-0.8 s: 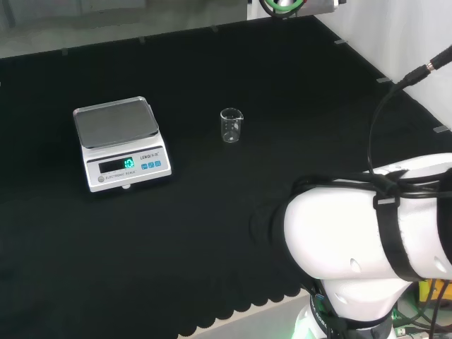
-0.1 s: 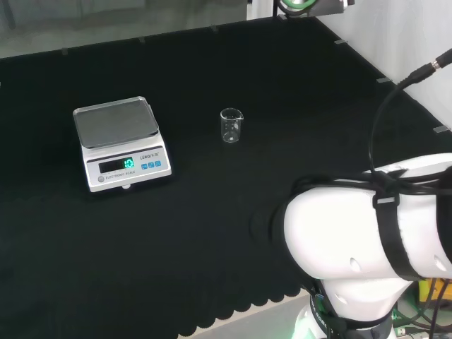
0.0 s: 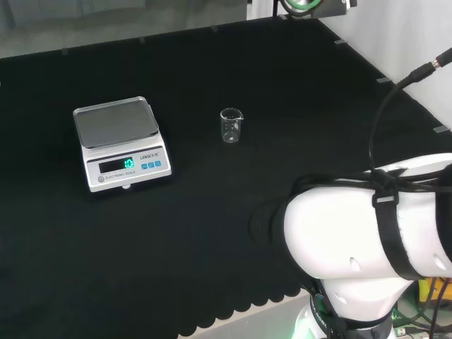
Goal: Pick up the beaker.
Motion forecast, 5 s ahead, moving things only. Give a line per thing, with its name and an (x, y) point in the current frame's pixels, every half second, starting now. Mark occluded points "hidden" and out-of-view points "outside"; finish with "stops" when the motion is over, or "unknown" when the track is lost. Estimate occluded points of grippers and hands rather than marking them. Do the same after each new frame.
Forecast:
robot's hand: outside outside outside (267, 14) (254, 40) (246, 57) (243, 55) (239, 79) (236, 91) (228, 102) (222, 111)

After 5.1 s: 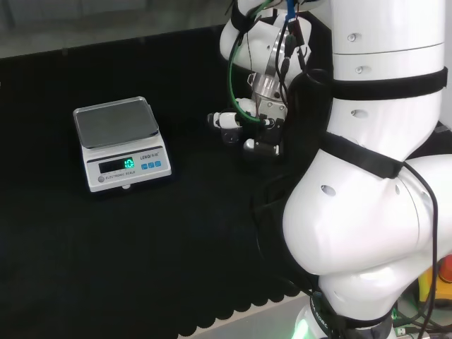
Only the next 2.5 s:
small clear glass beaker: (231, 125) (231, 125) (230, 126) (227, 122) (224, 108) (222, 86)
robot's hand: (222, 112) (222, 114) (226, 120) (227, 120) (230, 113) (230, 89)

